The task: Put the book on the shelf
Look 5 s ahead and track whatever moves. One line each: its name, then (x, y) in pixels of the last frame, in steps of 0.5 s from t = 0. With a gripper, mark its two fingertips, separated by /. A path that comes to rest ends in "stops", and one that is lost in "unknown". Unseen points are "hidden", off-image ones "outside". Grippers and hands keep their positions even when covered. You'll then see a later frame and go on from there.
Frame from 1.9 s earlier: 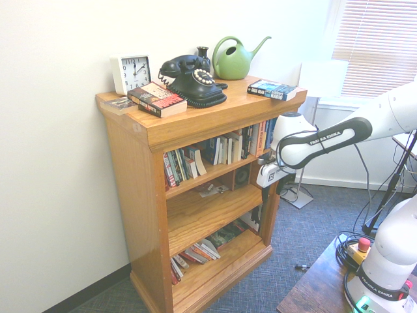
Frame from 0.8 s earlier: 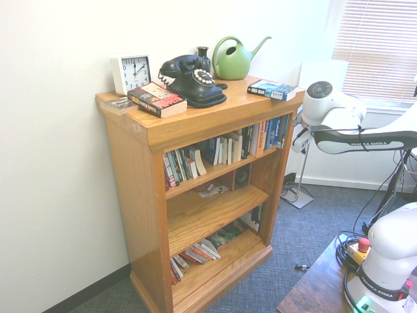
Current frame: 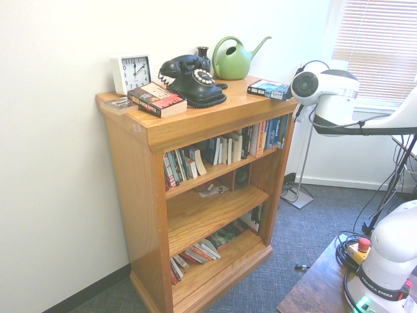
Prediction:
blue paperback book: (272, 90) (272, 90) (272, 90) (272, 90) (272, 90) (272, 89) (271, 88) (282, 97) (292, 124) (278, 152) (250, 157)
robot gripper: (299, 114)/(306, 95) (293, 112)/(298, 90) (278, 112)/(281, 89) (277, 107)/(280, 86) (276, 105)/(279, 85) (275, 100)/(277, 88) (273, 95)/(275, 88) (285, 104)/(288, 97) (296, 130)/(300, 124) (282, 158)/(286, 152) (256, 163)/(260, 157)

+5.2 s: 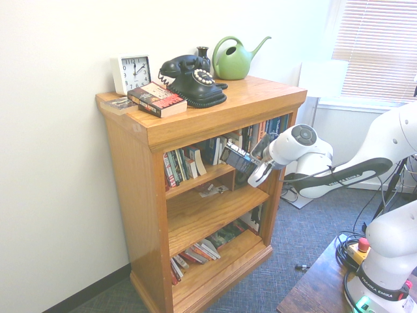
blue paperback book: (240, 159) (227, 154) (218, 150) (212, 151) (212, 156) (213, 158) (208, 154) (203, 154) stops
robot gripper: (246, 165)/(250, 159) (232, 160)/(236, 154) (221, 155)/(226, 149) (215, 156)/(219, 150) (215, 161)/(219, 156) (216, 164)/(220, 158) (209, 159)/(214, 153) (204, 158)/(208, 153) (201, 159)/(208, 152) (199, 161)/(211, 149) (199, 162)/(214, 147)

